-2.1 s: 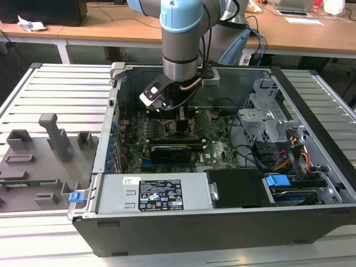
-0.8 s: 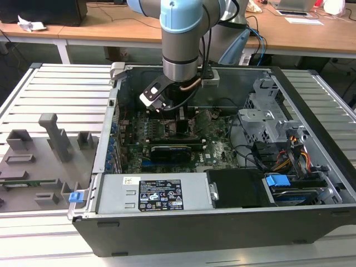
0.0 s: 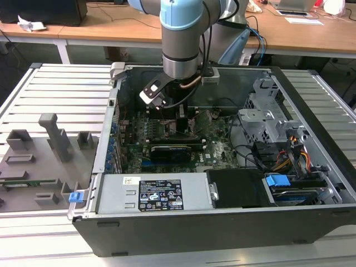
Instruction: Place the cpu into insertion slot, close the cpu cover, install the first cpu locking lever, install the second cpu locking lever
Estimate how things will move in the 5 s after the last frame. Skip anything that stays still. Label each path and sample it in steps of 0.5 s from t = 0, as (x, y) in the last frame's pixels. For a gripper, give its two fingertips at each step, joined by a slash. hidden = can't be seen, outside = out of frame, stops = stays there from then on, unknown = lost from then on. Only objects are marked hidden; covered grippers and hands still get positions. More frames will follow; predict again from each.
gripper: (180, 134)/(179, 121) (180, 132)/(179, 119) (179, 129)/(179, 123) (179, 126)/(179, 126) (179, 125)/(179, 125) (179, 124)/(179, 124) (180, 121)/(180, 121) (180, 117)/(180, 117) (181, 112)/(181, 112) (181, 114)/(181, 114) (188, 112)/(188, 112)

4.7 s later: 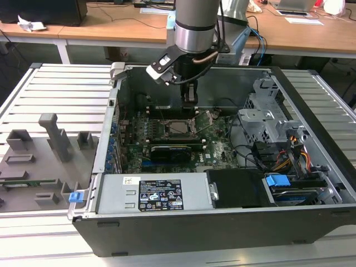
gripper: (186, 114)/(186, 114) (192, 112)/(192, 112) (197, 115)/(197, 115) (202, 115)/(201, 115) (206, 115)/(206, 115) (208, 116)/(208, 116) (211, 116)/(211, 115) (214, 115)/(214, 115) (217, 115)/(217, 115) (219, 116)/(219, 116) (217, 118)/(217, 118)

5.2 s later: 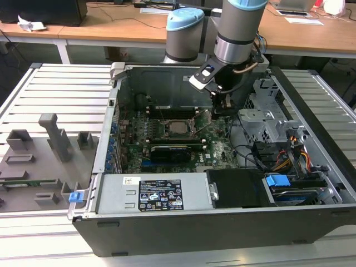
metal CPU cover frame: (201, 121) (199, 121) (198, 120) (196, 120) (195, 120) (191, 121) (188, 122) (184, 123) (181, 124) stops
gripper: (215, 118)/(215, 118) (214, 118)/(214, 118) (211, 117)/(211, 117) (210, 117)/(210, 117) (207, 117)/(207, 117) (202, 118)/(202, 118) (199, 118)/(199, 118) (195, 119)/(195, 119) (192, 120)/(192, 119) (186, 121)/(186, 121) (178, 123)/(178, 123)

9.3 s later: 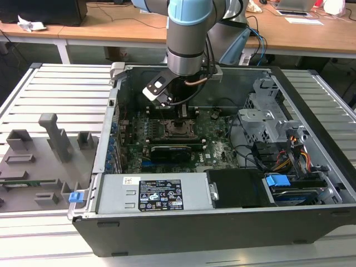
gripper: (179, 127)/(178, 126) (179, 126)/(179, 126) (179, 125)/(179, 125) (179, 124)/(179, 124) (179, 123)/(179, 123) (179, 122)/(179, 122) (179, 120)/(179, 120) (179, 117)/(179, 117) (180, 115)/(180, 114) (180, 111)/(180, 111) (180, 111)/(180, 111)

